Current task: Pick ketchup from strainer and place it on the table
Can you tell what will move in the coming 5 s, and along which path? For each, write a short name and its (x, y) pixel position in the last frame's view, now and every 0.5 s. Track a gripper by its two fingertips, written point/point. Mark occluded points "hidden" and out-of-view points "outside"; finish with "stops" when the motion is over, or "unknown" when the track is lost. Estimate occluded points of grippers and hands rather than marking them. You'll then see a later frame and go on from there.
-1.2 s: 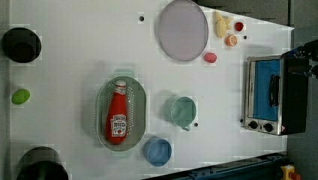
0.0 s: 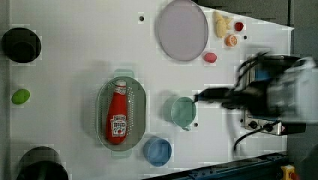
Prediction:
red ketchup bottle: (117, 114) (117, 114) (117, 114) (117, 114) (118, 114) (118, 115) (134, 104) (155, 88) (201, 62) (245, 58) (250, 68)
black robot gripper: (194, 98)/(219, 103) (145, 121)/(161, 126) (116, 131)/(129, 134) (110, 127)/(126, 128) (109, 124)/(127, 125) (108, 124)/(127, 125) (122, 113)/(142, 115) (142, 99)/(163, 102) (189, 68)/(209, 74) (236, 60)/(253, 68) (245, 67)/(262, 76)

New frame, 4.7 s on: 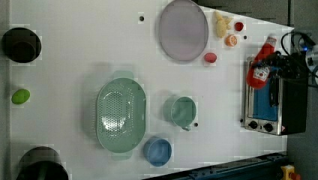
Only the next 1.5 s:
red ketchup bottle: (261, 64) (240, 71) (220, 79) (201, 85)
black robot gripper: (252, 65)/(270, 74) (240, 69)/(257, 78) (227, 73)/(243, 82) (216, 77)/(232, 85)

